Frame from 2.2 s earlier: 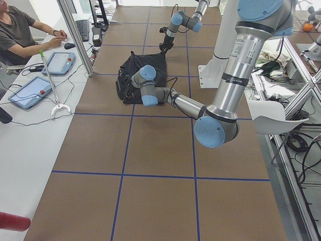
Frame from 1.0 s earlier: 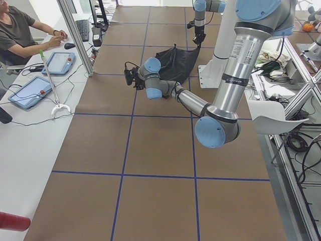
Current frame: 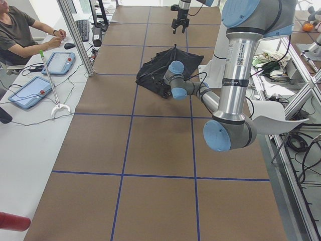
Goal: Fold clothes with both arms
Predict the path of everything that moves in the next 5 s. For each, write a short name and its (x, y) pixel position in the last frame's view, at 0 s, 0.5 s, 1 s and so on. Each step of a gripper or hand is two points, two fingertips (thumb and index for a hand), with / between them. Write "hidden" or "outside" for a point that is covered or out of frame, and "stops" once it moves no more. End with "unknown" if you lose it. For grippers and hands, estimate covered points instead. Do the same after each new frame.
black shirt: (168, 70) (168, 70) (168, 70) (167, 70) (164, 70) (160, 69) (153, 71) (146, 73) stops
robot's left gripper: (163, 96)/(159, 89) (165, 97)/(162, 91) (167, 97)/(164, 92) (169, 98)/(166, 94) (166, 95)/(166, 95) (144, 86)/(144, 86) (117, 77)/(117, 77) (111, 76)/(111, 73) (121, 76)/(121, 66) (131, 82)/(132, 71) (132, 83)/(133, 72)
robot's right gripper: (174, 34)/(182, 33) (173, 35)/(181, 34) (172, 37)/(180, 36) (171, 38)/(179, 36) (171, 38)/(179, 37) (168, 38)/(176, 36) (166, 37)/(174, 36) (164, 40)/(171, 38) (168, 48)/(173, 44) (178, 56)/(177, 49) (180, 59)/(176, 53)

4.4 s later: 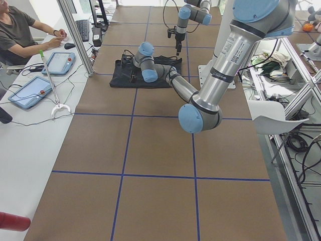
black shirt: (146, 73) (146, 73) (146, 73) (147, 72) (148, 72) (150, 71) (153, 70) stops
robot's right gripper: (177, 55)/(177, 49) (180, 59)/(176, 53) (179, 62)/(176, 57) (178, 60)/(178, 60) (177, 57)/(177, 57) (185, 54)/(185, 54) (183, 56)/(184, 53) (177, 57)/(183, 52) (175, 59)/(182, 56) stops

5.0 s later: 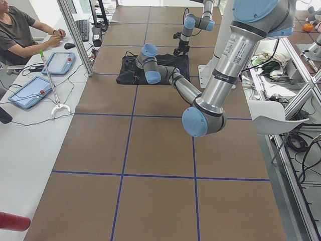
black shirt: (154, 70) (154, 70) (154, 70) (154, 70) (155, 69) (155, 69) (155, 69) (155, 68) (155, 68) (150, 68) (143, 69)
robot's left gripper: (133, 83)/(133, 71) (133, 82)/(133, 70) (133, 82)/(133, 70) (135, 81)/(134, 69) (159, 76)/(154, 65) (181, 80)/(176, 71) (188, 85)/(183, 77) (188, 83)/(185, 79) (188, 75)/(188, 75) (170, 63)/(170, 63) (145, 65)/(145, 64)
robot's right gripper: (176, 59)/(183, 56) (176, 59)/(183, 57) (179, 59)/(180, 59) (179, 57)/(180, 57) (180, 54)/(181, 54) (181, 54)/(182, 54) (181, 54)/(182, 54) (181, 54)/(182, 54) (181, 53)/(182, 52) (174, 44)/(175, 43) (154, 43)/(154, 43)

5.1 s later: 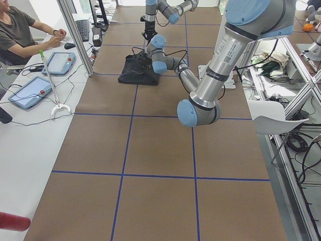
black shirt: (141, 69) (138, 69) (135, 69) stops
robot's left gripper: (141, 66)/(141, 66) (127, 70)/(127, 70) (116, 77)/(114, 74) (112, 78)/(106, 67) (116, 74)/(111, 63) (123, 75)/(118, 63) (125, 75)/(120, 64) (126, 78)/(121, 66) (127, 81)/(122, 69) stops
robot's right gripper: (149, 44)/(150, 44) (138, 51)/(139, 51) (131, 51)/(131, 51) (121, 50)/(129, 48) (127, 57)/(135, 54) (135, 66)/(137, 64) (135, 70)/(135, 70) (126, 70)/(126, 70) (115, 64)/(115, 64) (111, 57)/(111, 57) (115, 52)/(115, 52)

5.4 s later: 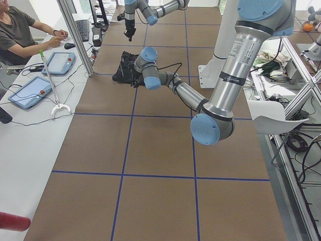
hand on the left: (61, 37)/(64, 38) (61, 36)/(64, 37) (61, 36)/(65, 37) (62, 37)/(65, 38) (60, 37)/(64, 38) (58, 37)/(62, 38) (55, 37)/(59, 38) (50, 41)/(54, 44) (43, 48)/(45, 54) (40, 49)/(43, 57) (40, 49)/(43, 57)
hand on the right: (64, 36)/(66, 38) (63, 36)/(66, 38) (63, 36)/(66, 39) (63, 36)/(66, 39) (63, 35)/(67, 37) (64, 34)/(68, 34) (64, 32)/(68, 32) (62, 34)/(66, 35) (59, 39)/(62, 41) (55, 40)/(58, 41) (50, 39)/(54, 40)
robot's left gripper: (132, 85)/(129, 73) (139, 96)/(141, 83) (137, 119)/(145, 107) (134, 138)/(144, 126) (137, 153)/(146, 139) (139, 155)/(146, 139) (138, 155)/(144, 139) (137, 156)/(144, 141) (137, 152)/(145, 137) (135, 154)/(143, 139) (134, 153)/(142, 138)
robot's right gripper: (130, 41)/(130, 41) (141, 24)/(141, 24) (151, 12)/(151, 12) (158, 8)/(158, 6) (161, 7)/(160, 3) stops

